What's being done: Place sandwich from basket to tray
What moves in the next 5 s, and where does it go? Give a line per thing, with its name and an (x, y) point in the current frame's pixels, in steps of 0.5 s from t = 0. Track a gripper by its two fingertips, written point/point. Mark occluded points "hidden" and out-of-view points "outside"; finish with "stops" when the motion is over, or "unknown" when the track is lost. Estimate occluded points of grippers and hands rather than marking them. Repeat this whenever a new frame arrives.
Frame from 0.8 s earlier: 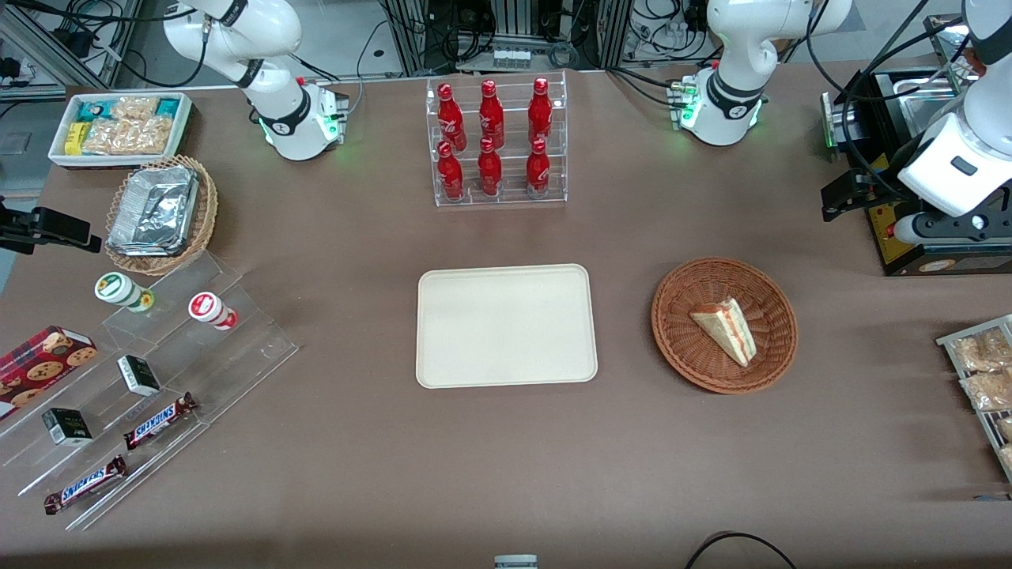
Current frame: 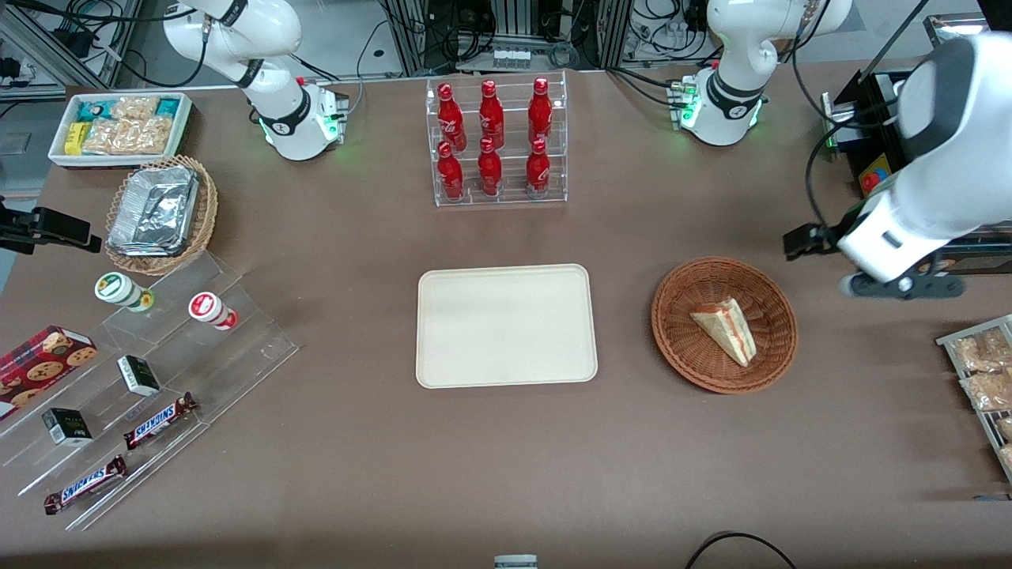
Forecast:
triangular sandwich: (726, 330) (726, 330) (726, 330) (726, 330) (726, 330) (726, 330) (726, 336) (704, 342) (652, 348) (563, 345) (514, 335)
gripper: (790, 255)/(849, 256) (751, 288)/(803, 289) (728, 303)/(774, 298) (720, 316)/(756, 293) (722, 328)/(745, 295) (715, 329)/(738, 297) (714, 331)/(729, 311) (730, 336)/(738, 327) (641, 325)/(649, 322) (551, 319)/(559, 317) (498, 311)/(506, 309)

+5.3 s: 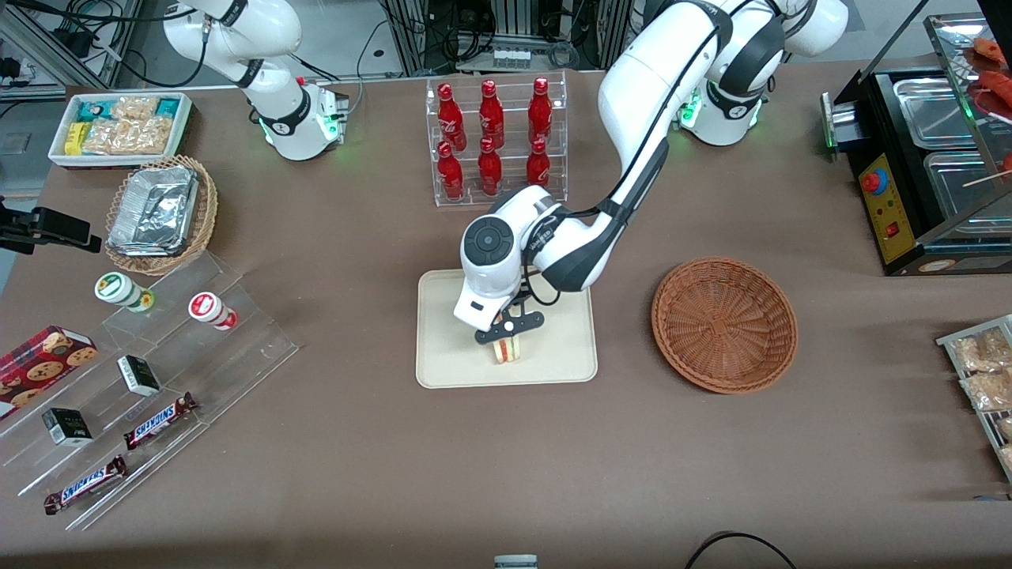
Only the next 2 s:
gripper: (497, 312)/(504, 310) (498, 315)/(507, 312) (476, 318)/(513, 305) (494, 302)/(541, 287) (597, 317)/(650, 305)

